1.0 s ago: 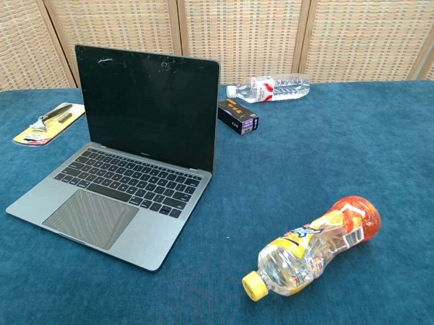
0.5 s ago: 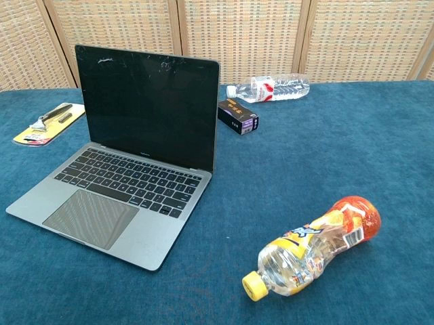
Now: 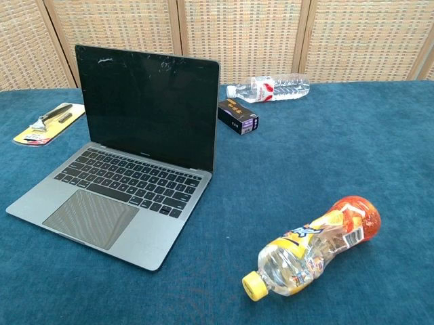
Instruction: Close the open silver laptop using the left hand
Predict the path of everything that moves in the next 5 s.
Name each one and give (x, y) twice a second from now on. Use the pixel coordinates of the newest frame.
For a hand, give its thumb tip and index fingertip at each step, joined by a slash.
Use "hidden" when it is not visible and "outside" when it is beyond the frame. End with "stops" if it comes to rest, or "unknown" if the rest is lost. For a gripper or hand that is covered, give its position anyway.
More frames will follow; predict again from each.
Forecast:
left robot hand: outside outside (5, 37)/(69, 28) (50, 9)/(107, 7) (92, 5)/(139, 8) (112, 25)/(152, 27) (117, 32)/(151, 43) (116, 36)/(146, 53) (110, 32)/(138, 55) (100, 30)/(128, 59) (97, 28)/(127, 62)

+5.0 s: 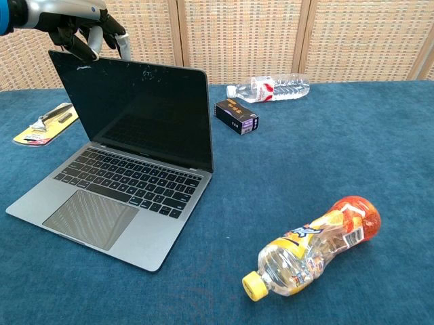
silver laptop: (120, 160) (119, 162) (116, 169) (114, 178) (112, 185) (111, 196) (110, 200) (110, 201) (111, 202) stops
left robot hand: (97, 28)/(127, 62) (89, 30)/(119, 66) (78, 43)/(110, 81) (70, 55)/(103, 99) (67, 72)/(97, 116) (62, 98)/(90, 142) (62, 126)/(86, 169) (64, 152)/(85, 192) (65, 177)/(82, 215) (64, 183)/(80, 221) (63, 176)/(80, 207)

